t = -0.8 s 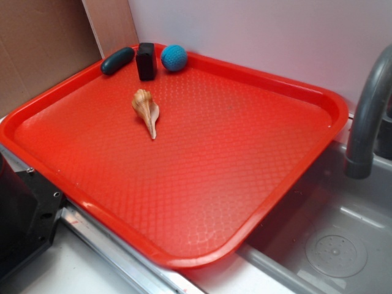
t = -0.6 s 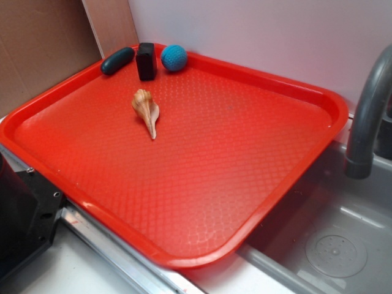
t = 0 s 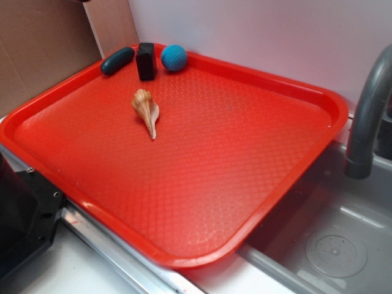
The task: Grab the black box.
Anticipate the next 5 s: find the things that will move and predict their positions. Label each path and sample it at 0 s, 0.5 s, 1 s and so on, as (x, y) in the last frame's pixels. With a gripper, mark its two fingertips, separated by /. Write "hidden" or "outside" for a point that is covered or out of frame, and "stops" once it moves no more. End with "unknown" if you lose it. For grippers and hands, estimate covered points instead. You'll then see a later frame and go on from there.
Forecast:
black box: (146, 61) (146, 61) (146, 61) (146, 61) (146, 61) (144, 60) (142, 59) (142, 59) (142, 59) (142, 59) (130, 47)
robot's right gripper: outside/(75, 2) (81, 26)/(119, 28) (98, 33)/(136, 33) (105, 51)/(144, 47) (114, 63)/(153, 57) (119, 72)/(157, 65) (119, 72)/(156, 66) (121, 74)/(157, 69) (126, 73)/(163, 69) (133, 70)/(156, 67) (118, 53)/(142, 52)

